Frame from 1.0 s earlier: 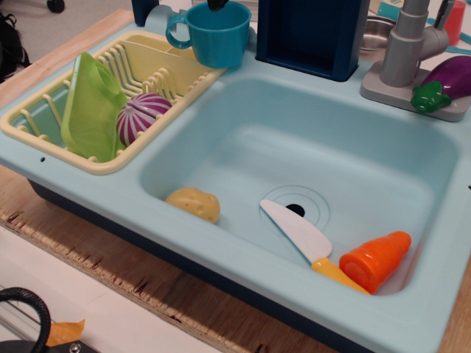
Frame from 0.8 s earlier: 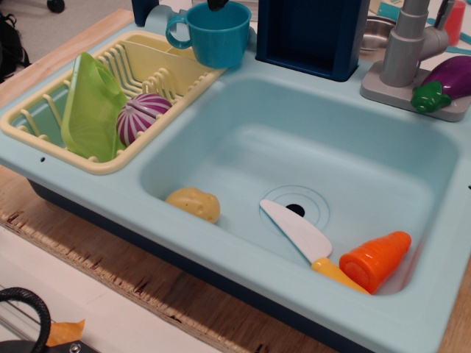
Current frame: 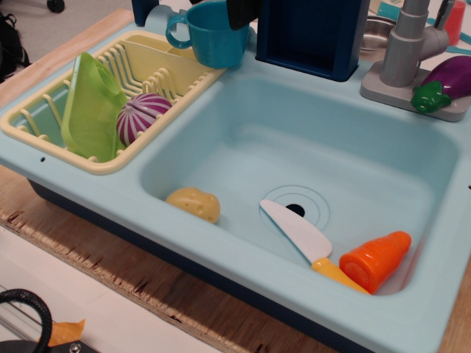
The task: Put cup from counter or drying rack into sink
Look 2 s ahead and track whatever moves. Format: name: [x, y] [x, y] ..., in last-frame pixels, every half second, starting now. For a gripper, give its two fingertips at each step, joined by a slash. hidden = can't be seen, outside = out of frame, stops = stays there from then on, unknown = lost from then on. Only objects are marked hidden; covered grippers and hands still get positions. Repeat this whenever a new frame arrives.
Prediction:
teal plastic cup: [215, 35] [215, 35] [213, 35] [224, 45] [231, 51]
black robot gripper: [235, 29]/[199, 6] [246, 48]/[212, 24] [233, 60]/[224, 51] [251, 73]/[240, 63] [261, 80]/[250, 71]

